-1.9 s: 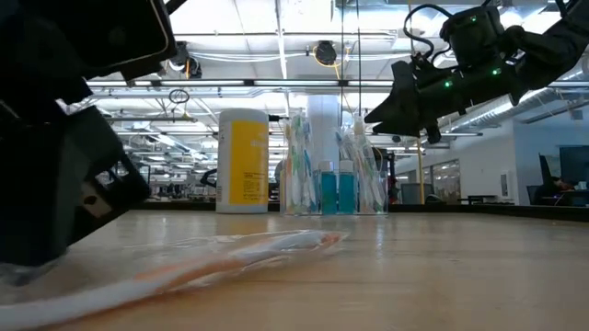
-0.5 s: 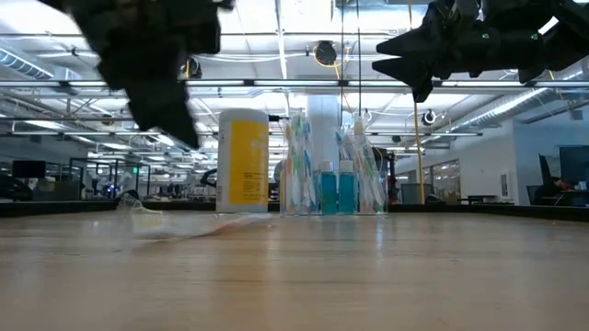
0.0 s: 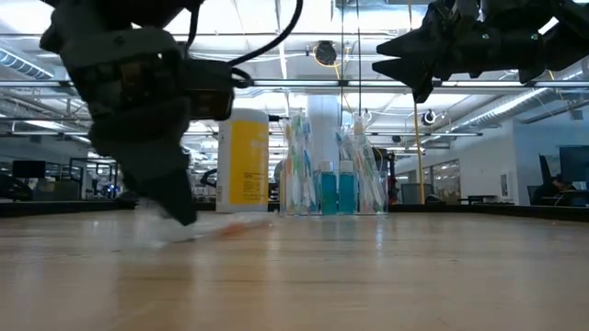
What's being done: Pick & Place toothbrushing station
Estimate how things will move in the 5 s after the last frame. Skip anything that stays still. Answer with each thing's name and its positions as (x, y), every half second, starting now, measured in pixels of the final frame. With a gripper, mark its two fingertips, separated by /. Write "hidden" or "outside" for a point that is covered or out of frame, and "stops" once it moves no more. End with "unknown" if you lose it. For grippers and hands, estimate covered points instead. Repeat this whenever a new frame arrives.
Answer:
wrapped orange and white toothbrush: (204, 228) (255, 224) (287, 160) (319, 96) (338, 58) (338, 59) (337, 61) (347, 40) (345, 46) (339, 56) (336, 58)
robot's left gripper: (174, 253)/(172, 246) (189, 248)/(185, 249) (236, 150)/(236, 149) (288, 100)/(291, 95) (313, 47)/(314, 42) (313, 44)/(315, 38) (312, 58)/(316, 43) (321, 43)/(323, 33) (311, 65)/(311, 62) (314, 52)/(317, 49) (325, 17)/(328, 2)
robot's right gripper: (377, 49)/(373, 64) (376, 47)/(372, 63) (379, 38)/(374, 53) outside (321, 58)/(320, 44) (320, 73)/(319, 68) (320, 73)/(320, 72) (321, 53)/(321, 51) (318, 49)/(319, 48) (311, 52)/(311, 52) (311, 55)/(311, 55)

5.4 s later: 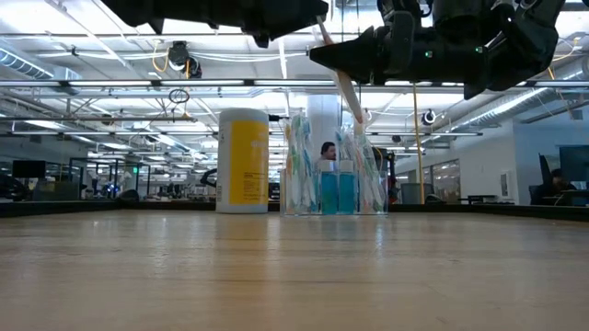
wrapped orange and white toothbrush: (334, 60) (333, 66) (324, 83) (314, 102) (305, 117) (301, 126) (300, 131) (302, 131) (303, 131) (295, 145) (289, 153)
robot's left gripper: (325, 15)/(327, 7) (322, 28)/(323, 27) (318, 41)/(320, 39) (316, 51)/(318, 48) (306, 79)/(307, 77) (302, 87)/(304, 84) (294, 93)/(296, 91) (305, 68)/(307, 66) (299, 87)/(301, 86) (287, 108)/(289, 107) (286, 112)/(288, 111)
robot's right gripper: (311, 54)/(311, 55) (310, 60)/(310, 62) (310, 68)/(310, 71) (310, 73)/(311, 77) (311, 78)/(311, 81) (311, 78)/(311, 81) (326, 136)/(322, 134) (346, 173)/(341, 170) stops

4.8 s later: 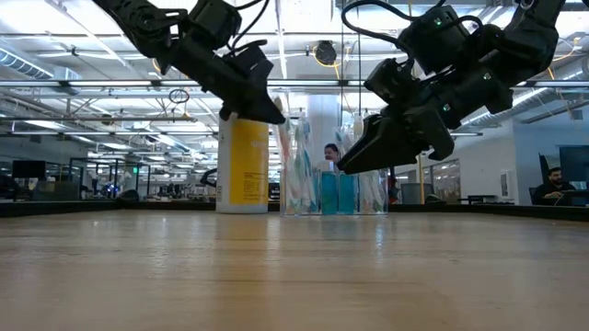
robot's left gripper: (282, 122)/(284, 121) (286, 114)/(288, 113) (295, 133)/(297, 132) (293, 131)/(301, 129) (284, 141)/(291, 140) (260, 134)/(267, 132) (259, 138)/(264, 136) (259, 138)/(264, 136) (260, 137)/(265, 135) (265, 131)/(273, 127) (253, 139)/(264, 134)
robot's right gripper: (344, 170)/(339, 167) (344, 170)/(338, 167) (343, 169)/(338, 166) (342, 167)/(337, 164) (342, 121)/(345, 118) (361, 119)/(370, 114) (357, 143)/(366, 143) (366, 146)/(377, 143) (353, 143)/(363, 144) (349, 143)/(355, 144) (347, 140)/(353, 142)

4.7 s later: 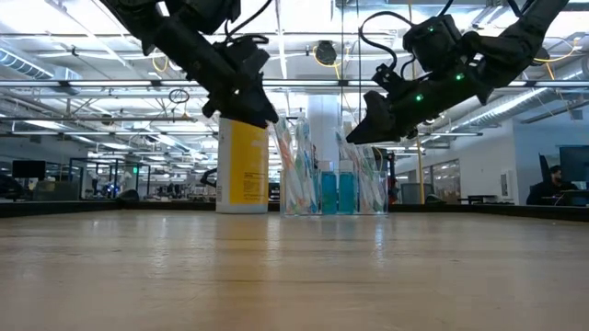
wrapped orange and white toothbrush: (289, 159) (289, 159) (289, 158) (294, 151) (306, 128) (316, 111) (323, 97) (323, 97) (336, 104) (375, 110) (371, 142)
robot's left gripper: (268, 125)/(277, 120) (265, 133)/(275, 126) (275, 145)/(286, 139) (284, 138)/(285, 137) (307, 101)/(307, 100) (314, 86)/(314, 86) (317, 82)/(317, 81) (316, 82)/(318, 81) (301, 115)/(306, 111) (294, 126)/(300, 122) (300, 116)/(306, 111)
robot's right gripper: (347, 140)/(353, 142) (347, 140)/(353, 142) (346, 137)/(352, 139) (344, 137)/(348, 138) (330, 107)/(331, 111) (317, 87)/(319, 96) (317, 91)/(318, 97) (318, 93)/(318, 93) (330, 104)/(330, 105) (367, 99)/(368, 99) (364, 132)/(365, 132)

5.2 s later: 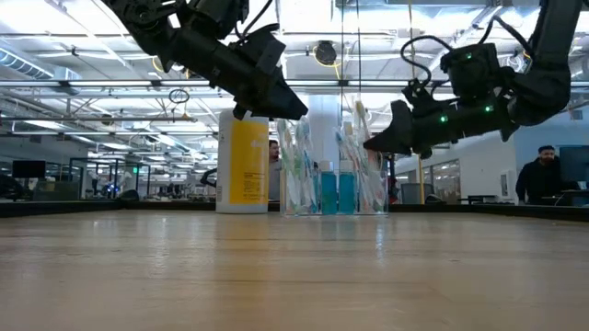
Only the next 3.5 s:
wrapped orange and white toothbrush: (370, 154) (376, 160) (387, 164) stops
clear organizer with toothbrushes and mouthwash: (334, 187) (345, 187) (352, 187) stops
robot's left gripper: (301, 116)/(306, 111) (300, 116)/(306, 111) (296, 123)/(302, 119) (286, 114)/(291, 109) (242, 53)/(246, 46) (195, 19)/(196, 10) (183, 25)/(185, 16) (156, 17)/(156, 9)
robot's right gripper: (364, 145)/(365, 146) (377, 168)/(377, 169) (384, 164)/(389, 165) (375, 126)/(380, 129) (395, 47)/(393, 55) (419, 4)/(418, 7) (397, 14)/(397, 14) (434, 40)/(434, 40)

